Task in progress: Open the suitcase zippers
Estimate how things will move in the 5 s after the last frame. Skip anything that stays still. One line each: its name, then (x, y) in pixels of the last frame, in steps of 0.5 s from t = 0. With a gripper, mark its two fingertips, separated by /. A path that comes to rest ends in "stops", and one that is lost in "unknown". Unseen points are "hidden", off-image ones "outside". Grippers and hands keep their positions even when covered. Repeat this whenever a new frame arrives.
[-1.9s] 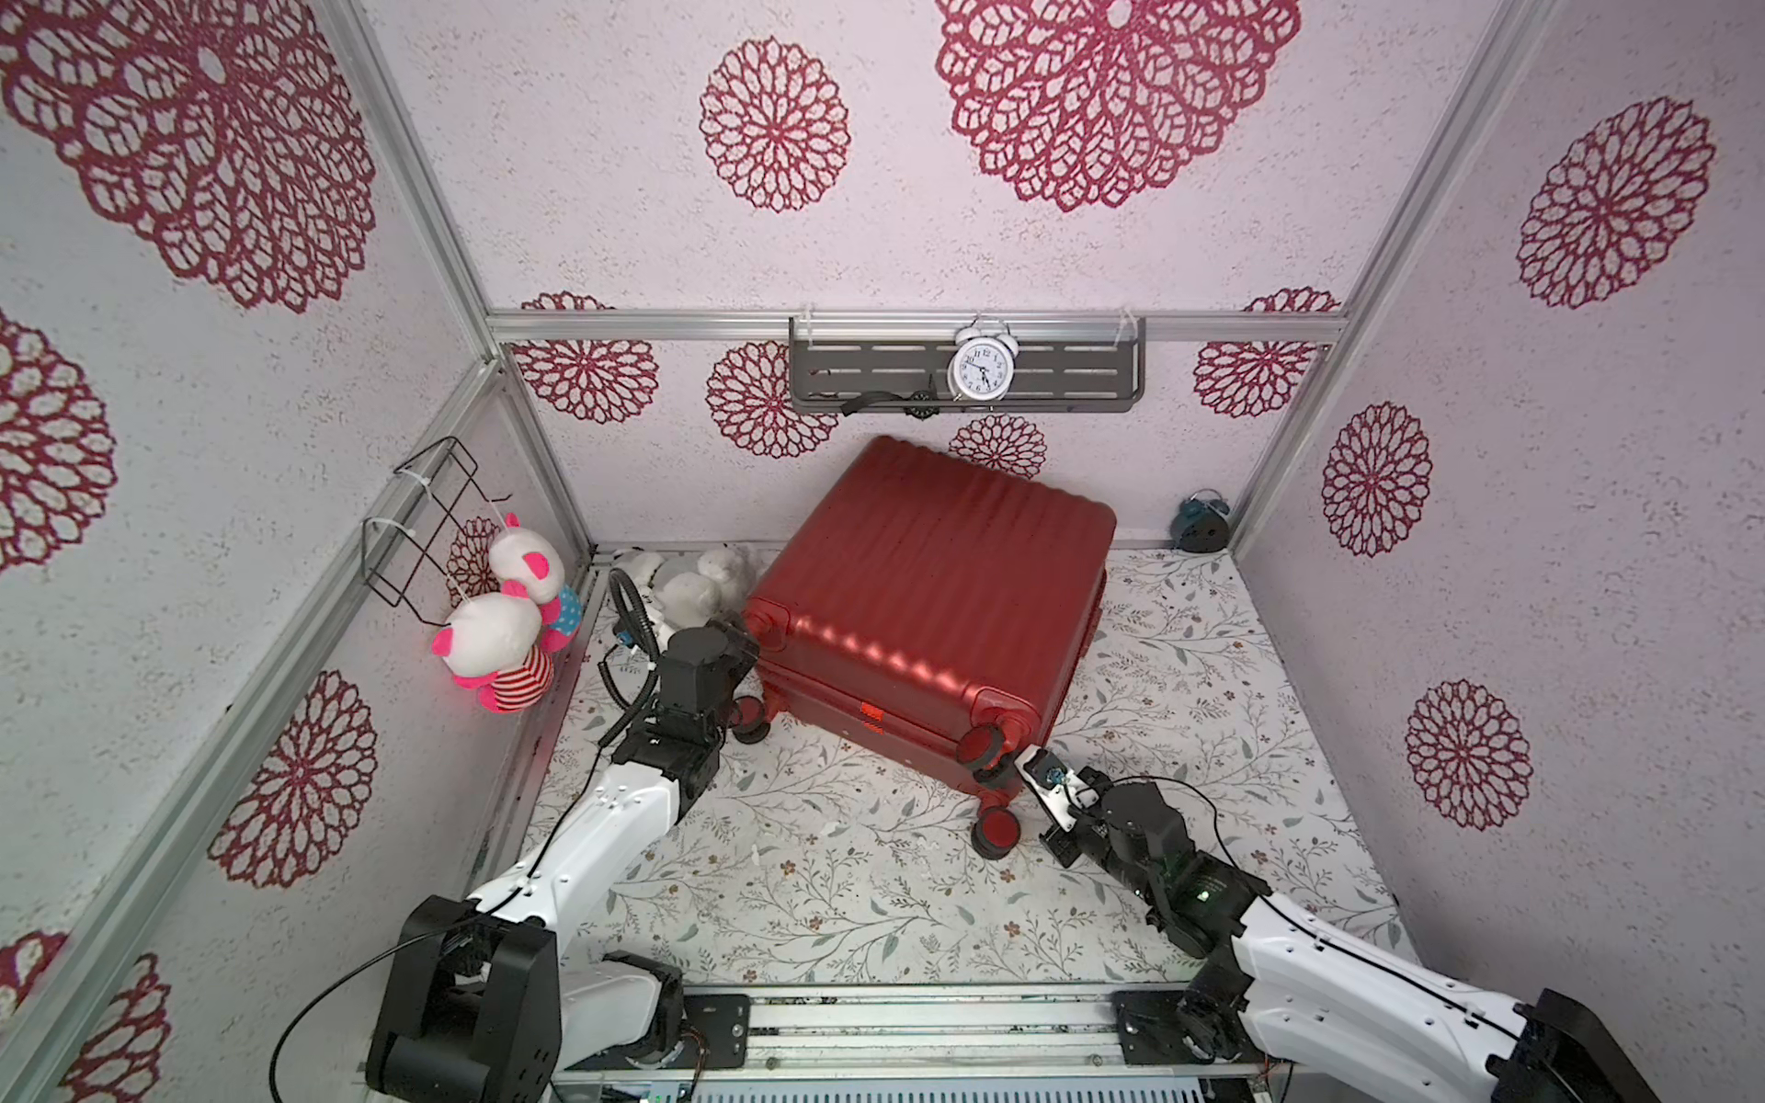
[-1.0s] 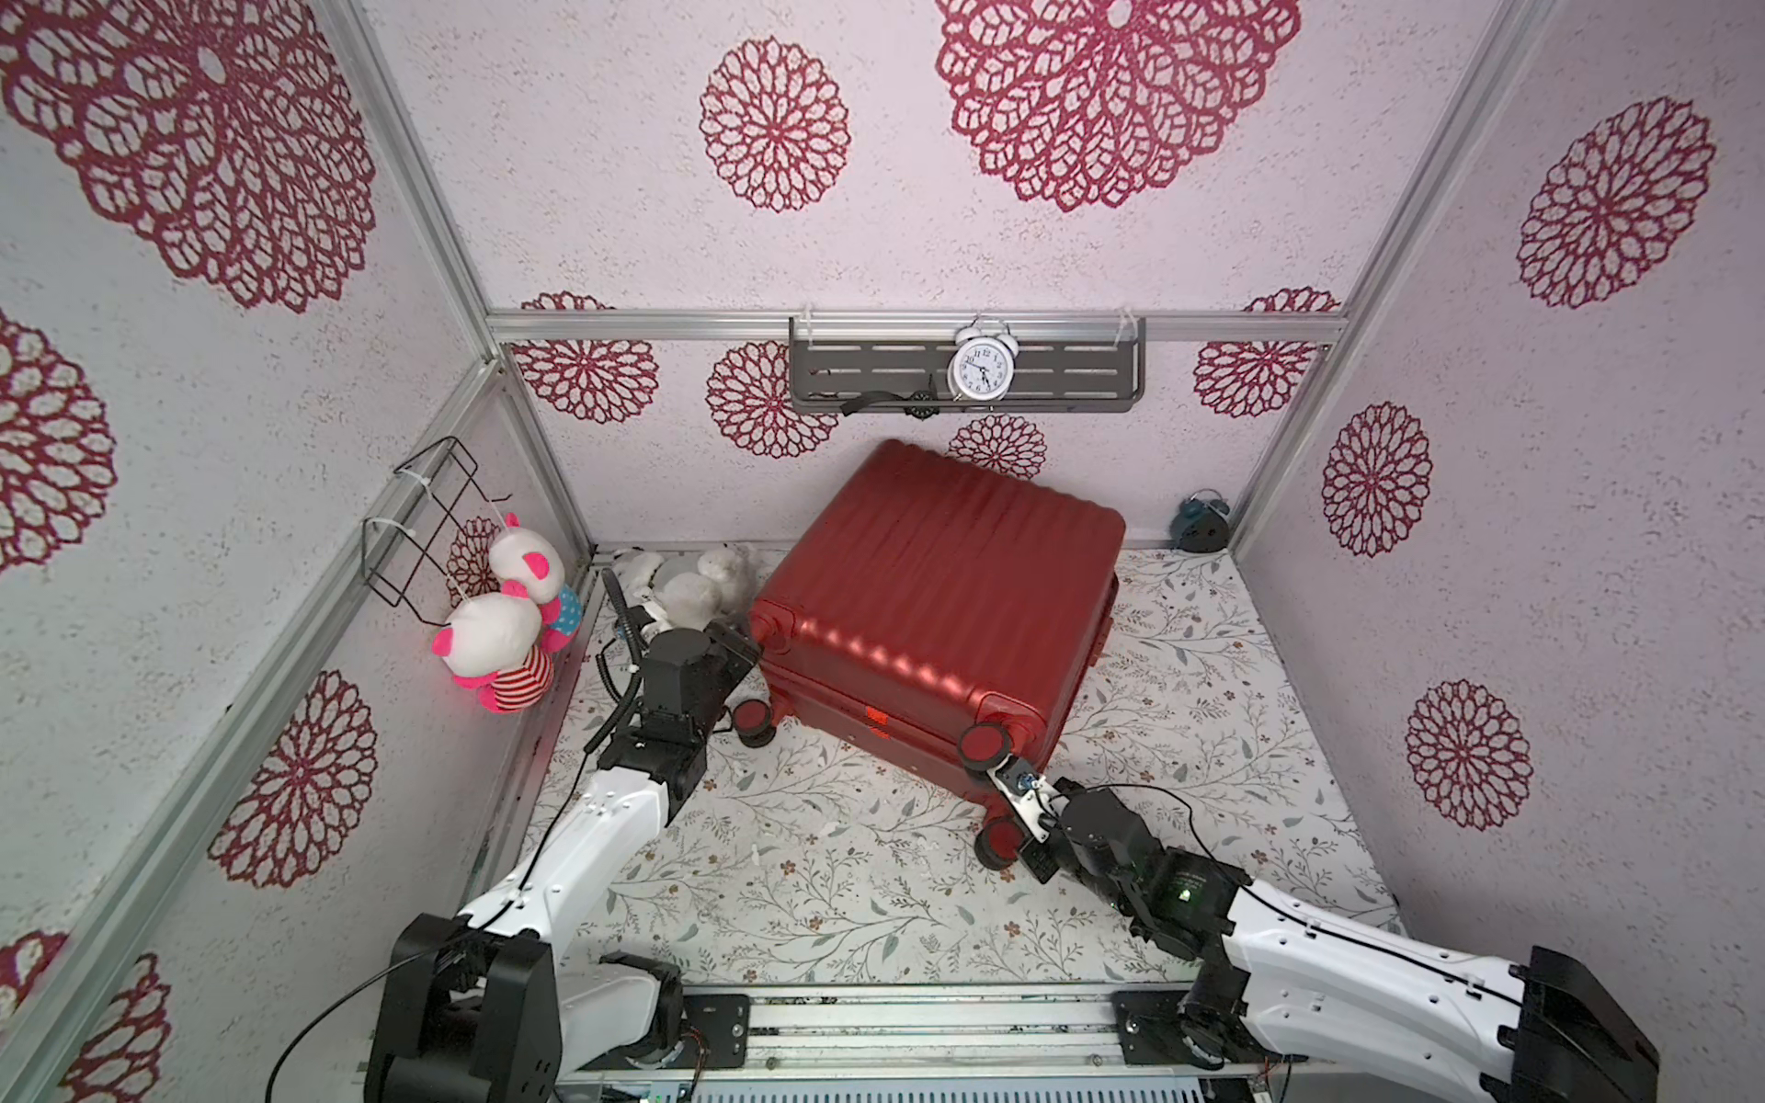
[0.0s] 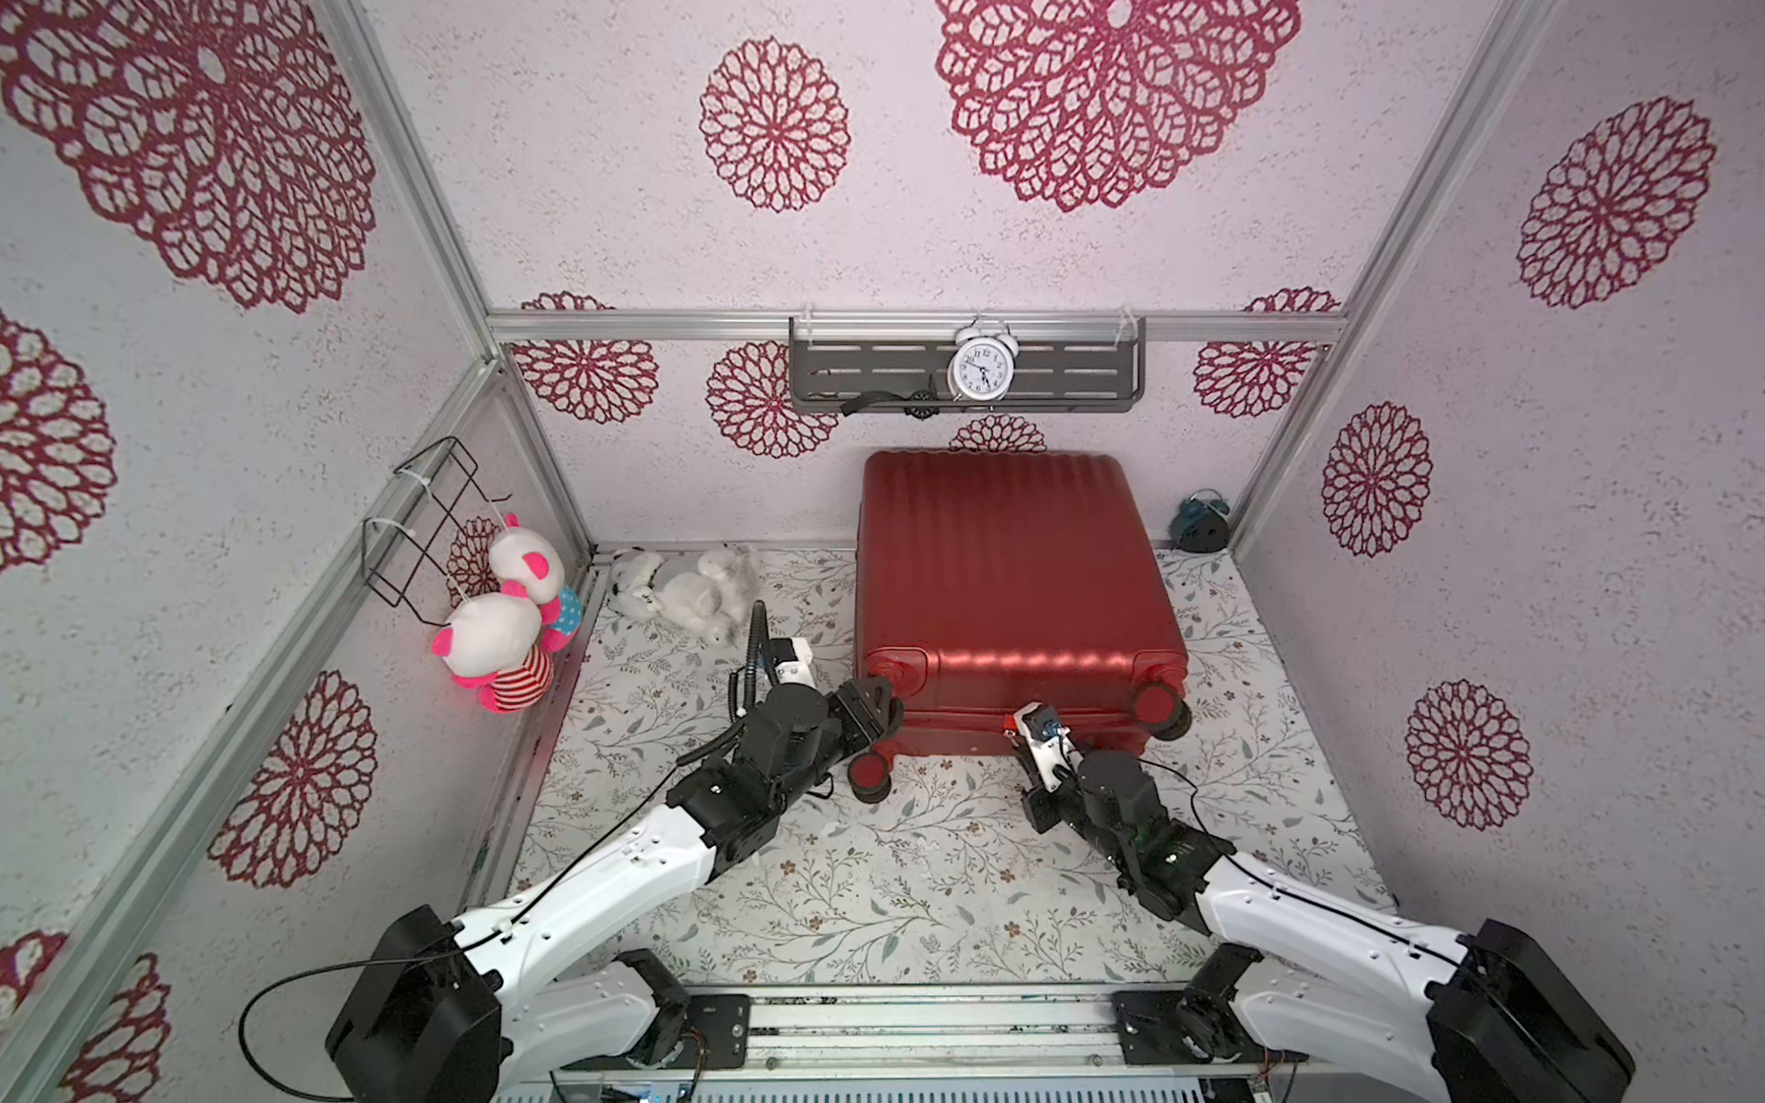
robot's left gripper: (861, 703)/(890, 686) (905, 724)/(936, 709) (849, 753)/(900, 737) (849, 802)/(878, 791) (892, 806)/(910, 799) (908, 800)/(921, 794) (928, 801)/(937, 797) (914, 810)/(936, 802) (837, 748)/(879, 733) (899, 732)/(954, 719) (898, 723)/(950, 708)
robot's right gripper: (1014, 751)/(1016, 750) (953, 762)/(954, 760) (965, 787)/(967, 786) (965, 793)/(966, 792) (946, 795)/(948, 794) (939, 798)/(941, 797) (953, 803)/(954, 802) (954, 819)/(956, 818) (953, 824)/(954, 823) (937, 821)/(939, 820) (918, 812)/(920, 810)

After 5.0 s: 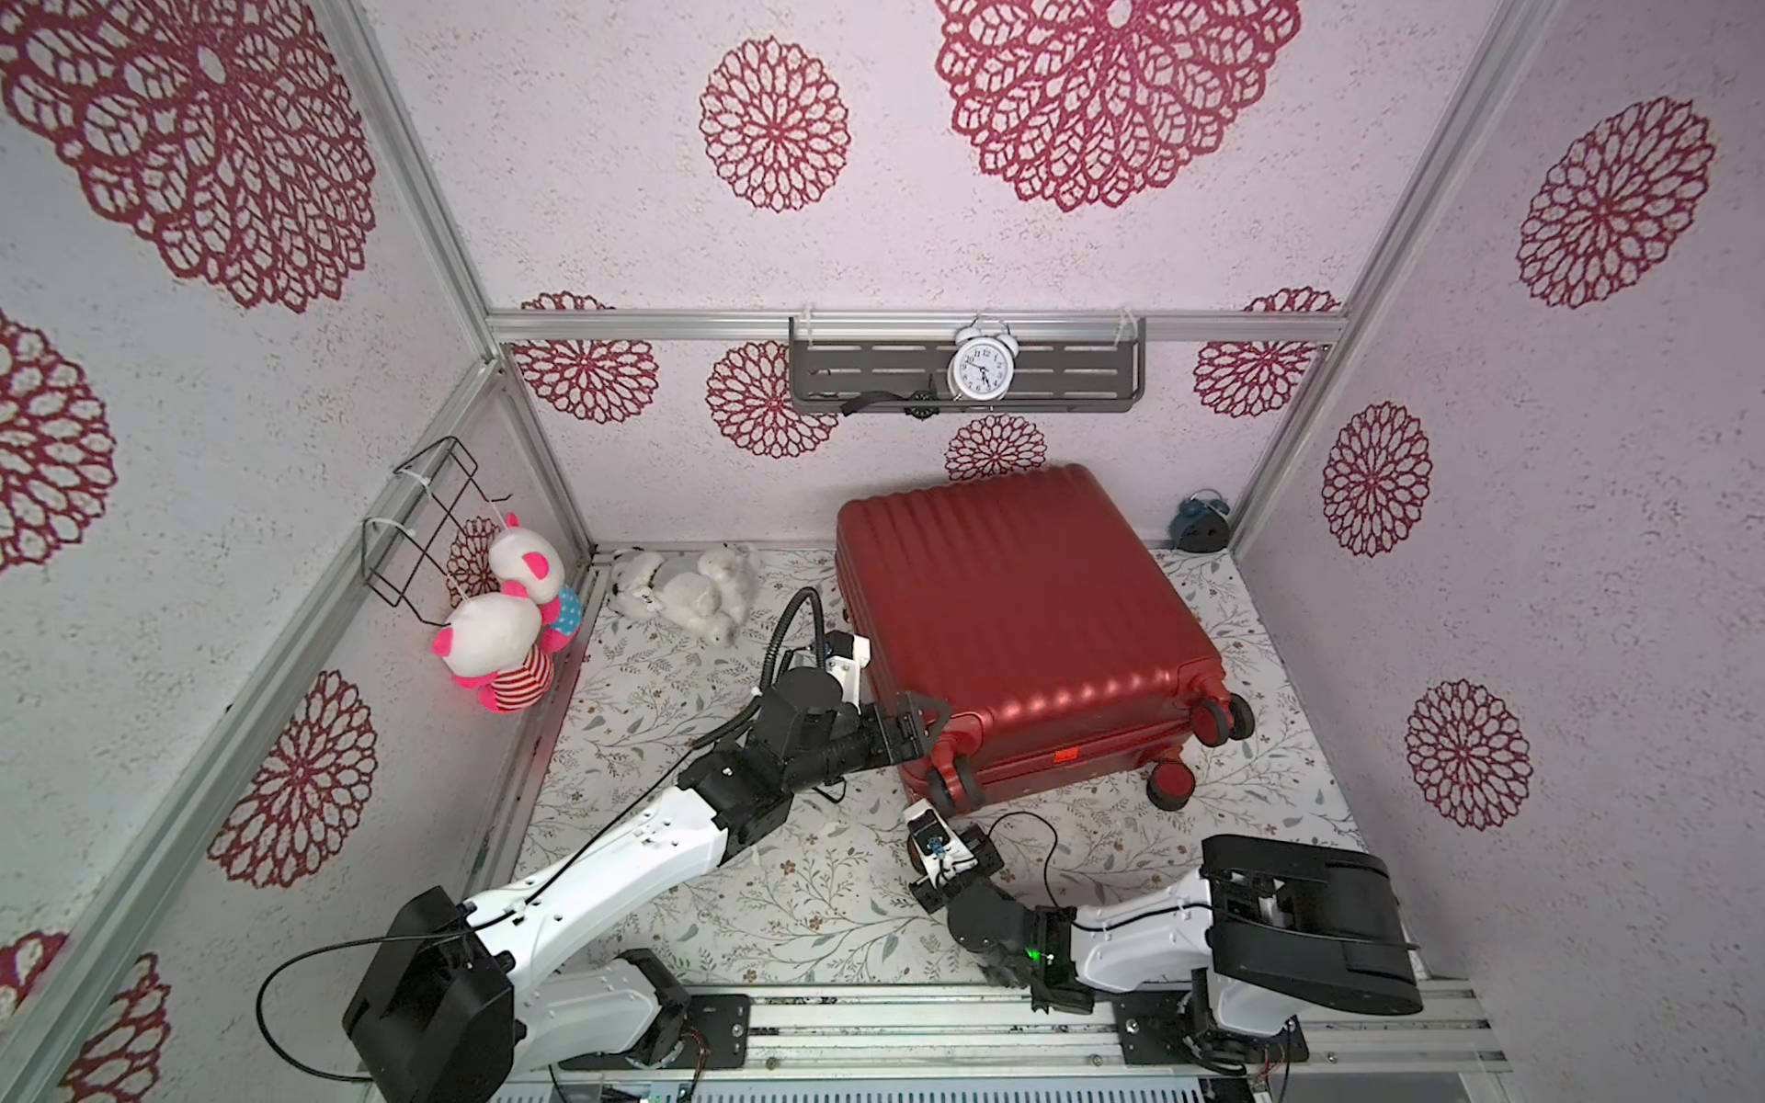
robot's left gripper: (898, 723)/(950, 708) (898, 722)/(949, 707) (898, 721)/(949, 707) (891, 723)/(945, 710) (829, 711)/(893, 697) (837, 745)/(915, 744) (871, 743)/(955, 749) (867, 746)/(952, 753) (943, 769)/(1034, 793) (1033, 801)/(1123, 840) (950, 799)/(1029, 829)
robot's right gripper: (918, 812)/(920, 810) (906, 806)/(909, 805) (894, 788)/(896, 786) (877, 772)/(879, 772) (840, 871)/(891, 827) (936, 860)/(997, 826) (931, 923)/(981, 880) (944, 898)/(992, 850) (1094, 714)/(1172, 707) (1206, 660)/(1283, 683) (1228, 667)/(1303, 698)

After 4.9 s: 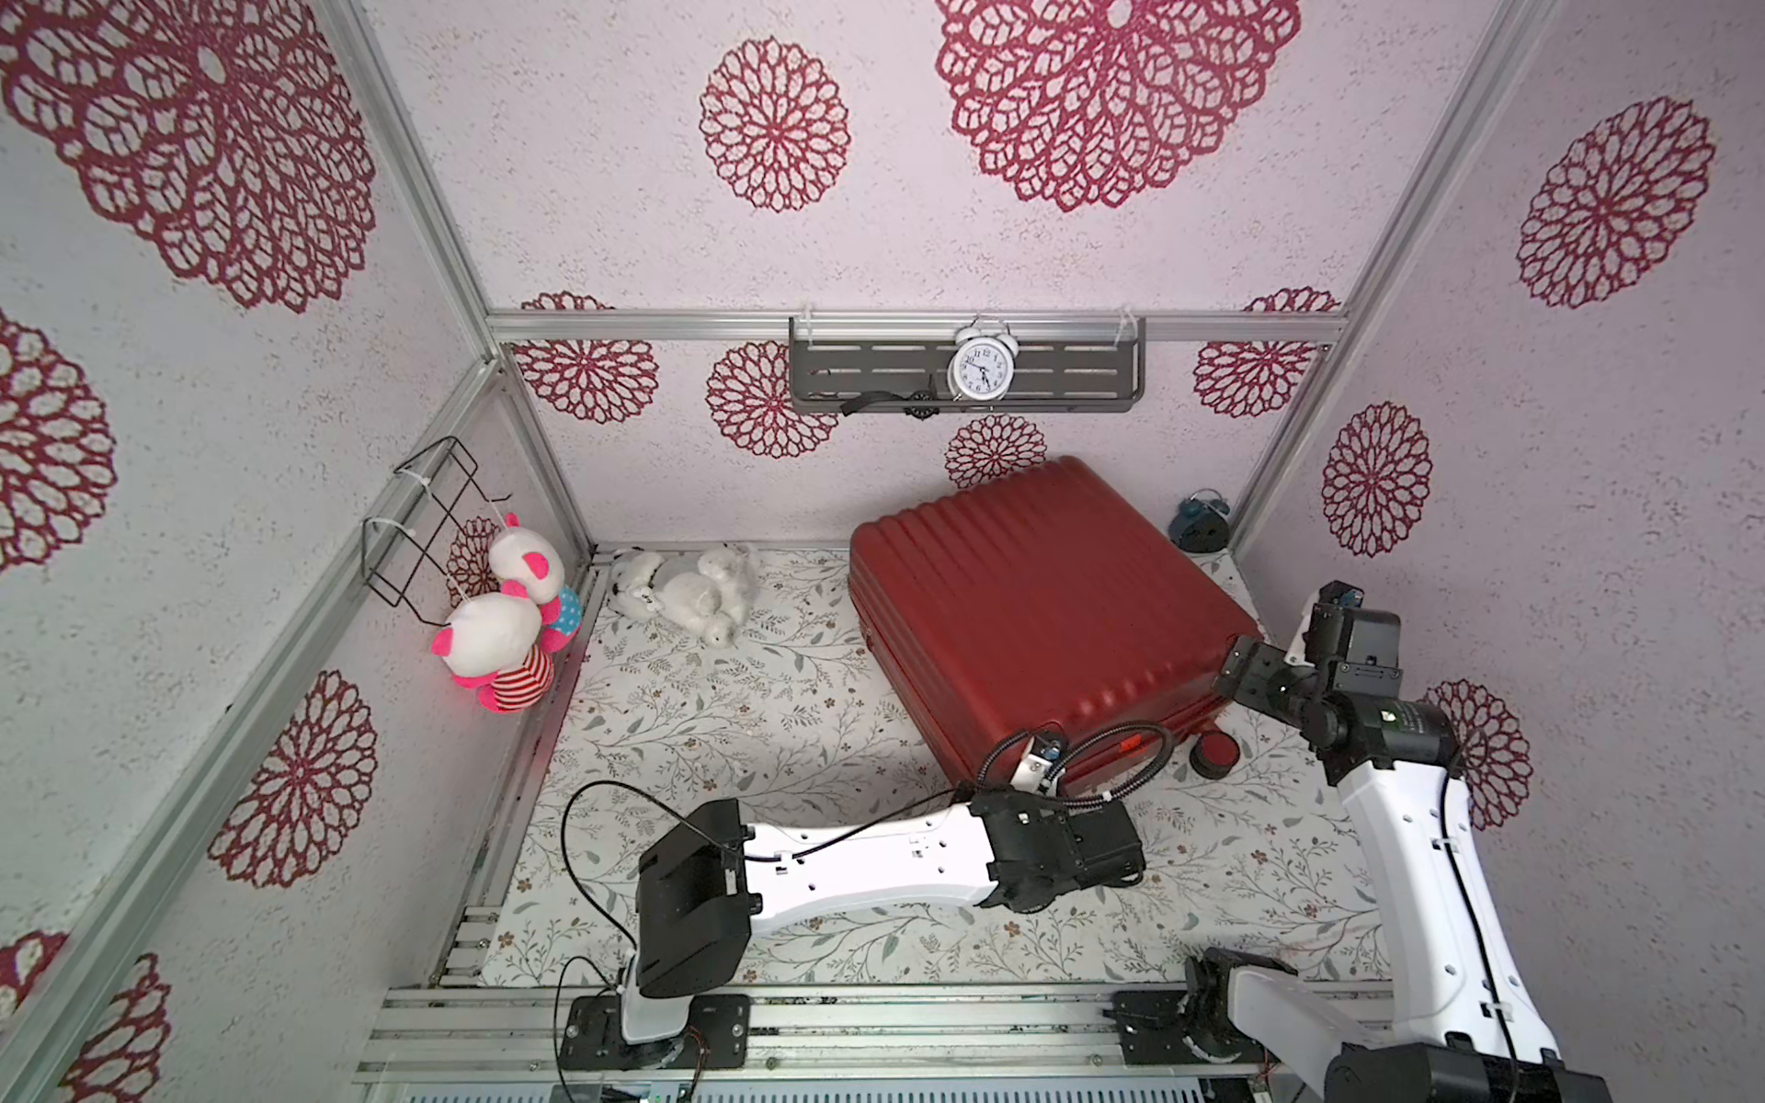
red hard-shell suitcase: (1054, 631) (1029, 615) (1027, 617) (1031, 619) (1044, 622) (1056, 625) (1132, 624) (1147, 608) (1143, 588) (1124, 585) (1067, 602)
robot's left gripper: (961, 797)/(1039, 827) (853, 757)/(934, 765) (807, 755)/(890, 754) (805, 700)/(878, 687) (840, 654)/(905, 638) (876, 658)/(939, 643) (937, 665)/(1005, 657) (980, 664)/(1050, 662) (940, 663)/(1006, 655) (863, 711)/(927, 698) (756, 696)/(824, 677)
robot's right gripper: (1233, 660)/(1309, 692) (1212, 676)/(1280, 701) (1154, 712)/(1216, 729) (1154, 705)/(1209, 719) (1156, 715)/(1192, 721) (1184, 735)/(1223, 745) (1271, 715)/(1319, 730) (1288, 642)/(1326, 660) (1234, 580)/(1248, 598) (1184, 561)/(1184, 580) (962, 642)/(979, 645)

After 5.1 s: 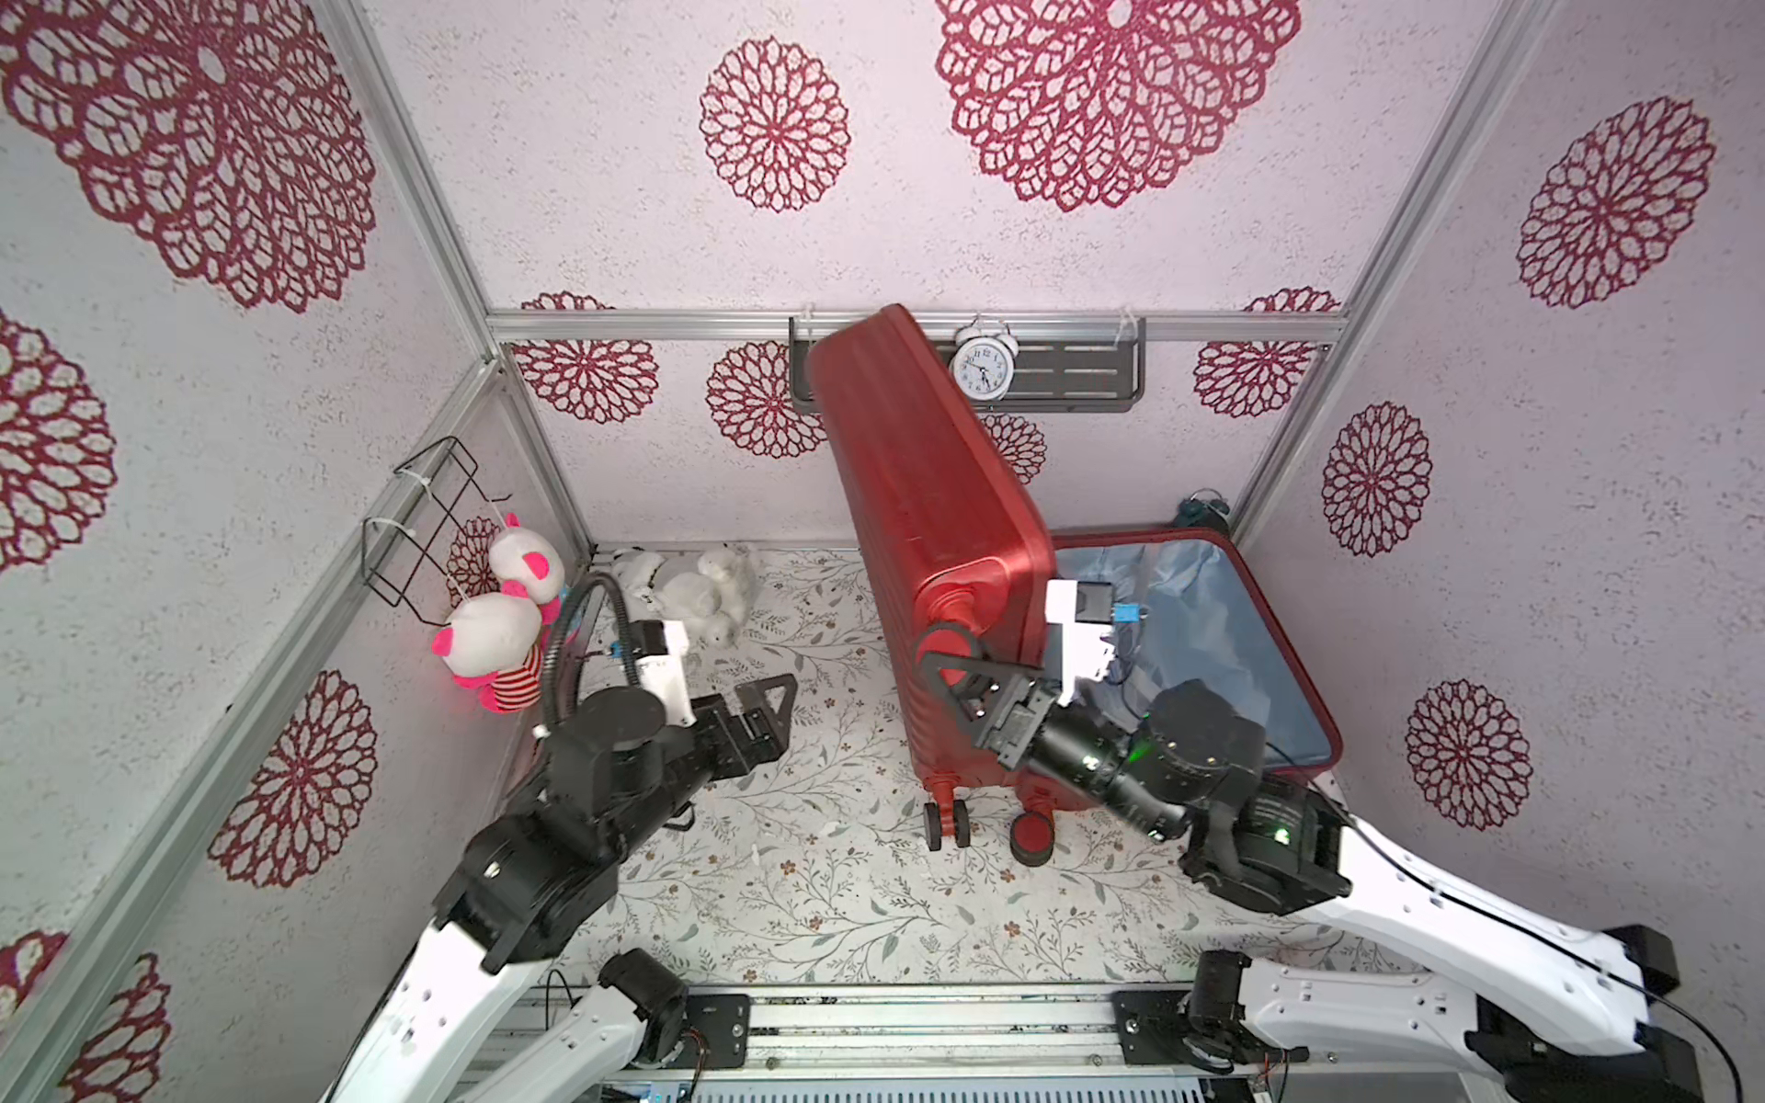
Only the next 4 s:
red hard-shell suitcase: (1054, 607) (994, 635) (976, 629) stops
white plush toy: (695, 590) (683, 588) (654, 580) (643, 574) stops
robot's left gripper: (721, 698)/(791, 679) (618, 733)/(693, 708) (597, 743)/(673, 718) (603, 743)/(682, 717) (694, 729)/(773, 705) (709, 703)/(787, 688) (695, 701)/(771, 698) (630, 692)/(706, 678) (619, 668)/(694, 655)
robot's right gripper: (919, 660)/(940, 659) (723, 815)/(762, 799) (654, 804)/(693, 791) (645, 938)/(711, 870) (835, 843)/(899, 791) (1075, 708)/(1154, 705) (1142, 702)/(1217, 709) (1139, 679)/(1212, 687) (1143, 677)/(1216, 686)

